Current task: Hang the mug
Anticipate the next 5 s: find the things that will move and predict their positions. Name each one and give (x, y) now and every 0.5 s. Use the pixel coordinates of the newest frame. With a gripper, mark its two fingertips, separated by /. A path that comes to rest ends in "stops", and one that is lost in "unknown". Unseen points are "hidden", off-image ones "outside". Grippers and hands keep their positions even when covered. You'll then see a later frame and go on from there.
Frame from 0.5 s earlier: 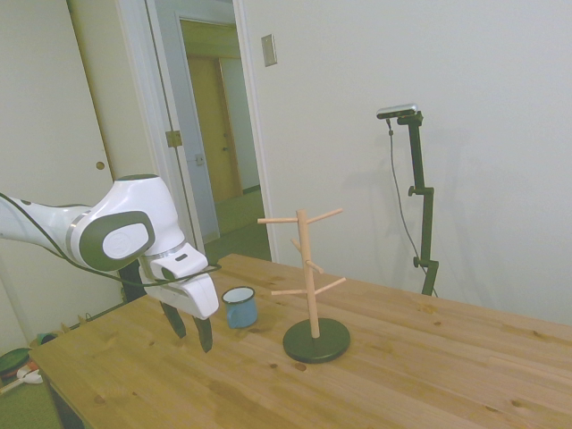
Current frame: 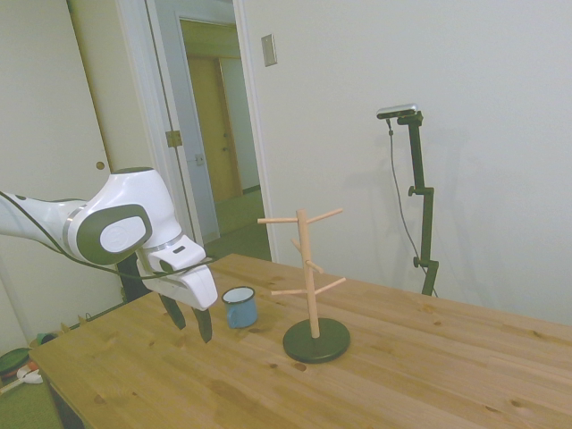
blue mug: (240, 307) (240, 307) (240, 307) (240, 307) (240, 307) (240, 307) (240, 307) (240, 307) (238, 307) (235, 304) (231, 298)
gripper: (208, 334)/(184, 324) (222, 290)/(197, 285) (224, 267)/(200, 270) (216, 278)/(193, 281) (226, 292)/(202, 294) (233, 292)/(208, 296) (236, 297)/(212, 301) (236, 296)/(211, 300) (231, 299)/(216, 302) (225, 304)/(220, 305) (221, 302)/(221, 302)

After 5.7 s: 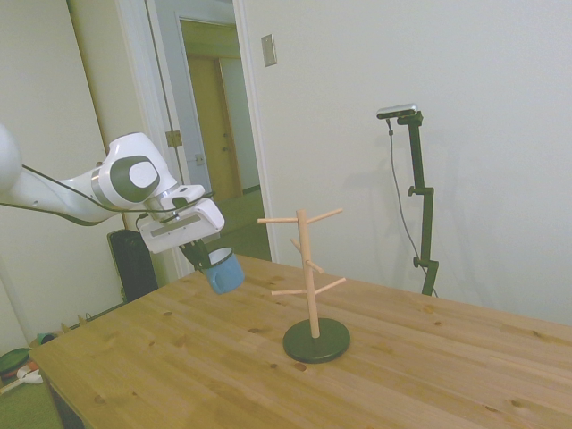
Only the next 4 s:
blue mug: (223, 271) (233, 248) (241, 234) (249, 221) (258, 214) (268, 216) (278, 218) (278, 235) (280, 244)
gripper: (210, 271)/(210, 271) (219, 249)/(219, 249) (227, 232)/(227, 232) (234, 222)/(234, 222) (247, 215)/(247, 215) (259, 213)/(259, 213) (265, 221)/(265, 221) (266, 223)/(266, 223) (271, 219)/(260, 223)

